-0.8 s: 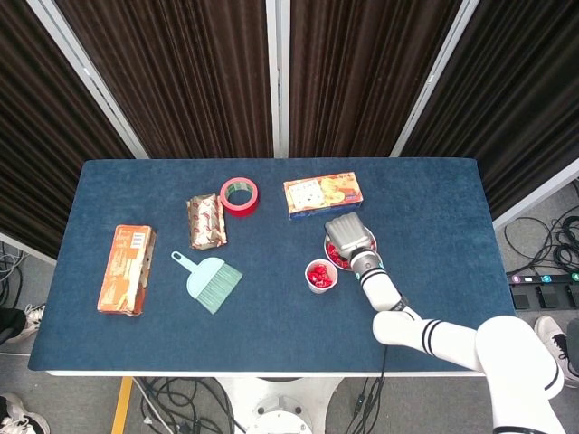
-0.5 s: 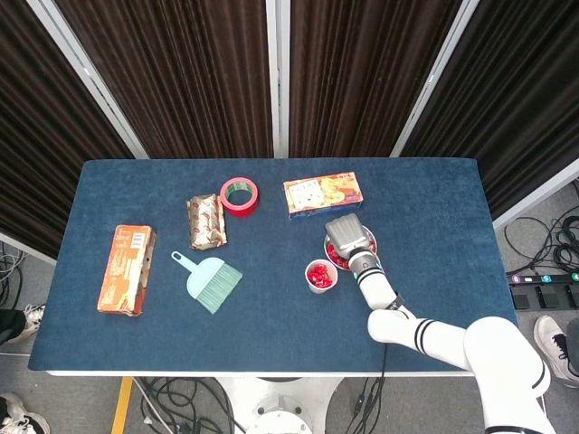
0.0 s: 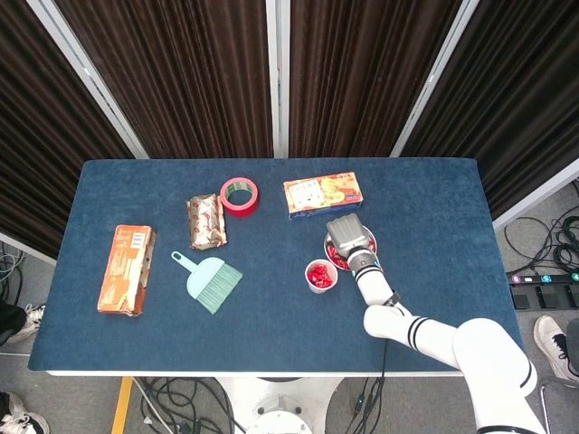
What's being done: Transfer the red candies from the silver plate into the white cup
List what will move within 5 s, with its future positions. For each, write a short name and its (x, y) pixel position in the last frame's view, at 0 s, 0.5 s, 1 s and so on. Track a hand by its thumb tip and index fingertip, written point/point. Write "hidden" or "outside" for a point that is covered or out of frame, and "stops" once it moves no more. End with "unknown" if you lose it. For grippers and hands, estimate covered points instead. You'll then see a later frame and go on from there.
red wrapped candy: (332, 250) (332, 252) (332, 250) (332, 249) (332, 249) (332, 249) (332, 248) (323, 263) (320, 270) stops
five-fingered robot hand: (329, 244)/(335, 240) (329, 245)/(334, 241) (333, 242)/(336, 237) (336, 242)/(337, 236) (334, 243)/(336, 239) (331, 243)/(335, 240) (336, 246)/(334, 238) (325, 258)/(319, 248) (319, 261)/(312, 250) (343, 257)/(330, 231) (374, 252)/(367, 234)

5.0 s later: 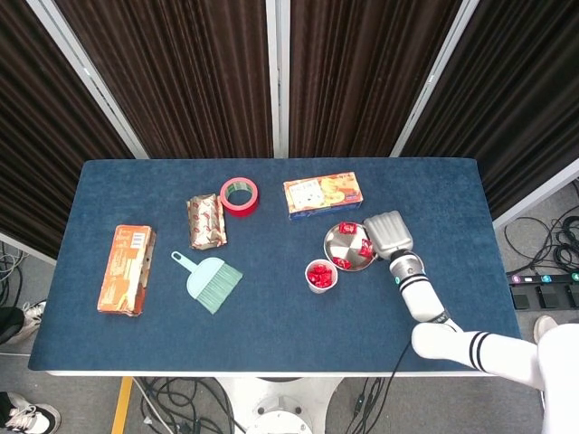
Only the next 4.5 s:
red wrapped candy: (367, 247) (367, 247) (365, 249) (363, 250) (363, 250) (359, 246) (328, 258) (322, 269) stops
five-fingered robot hand: (374, 252)/(367, 234) (371, 245)/(364, 231) (367, 247)/(359, 234) (362, 248)/(356, 238) (360, 250)/(356, 241) (359, 247)/(353, 238) (330, 260)/(323, 250) (323, 269)/(314, 259) (329, 260)/(311, 238) (384, 257)/(371, 214)

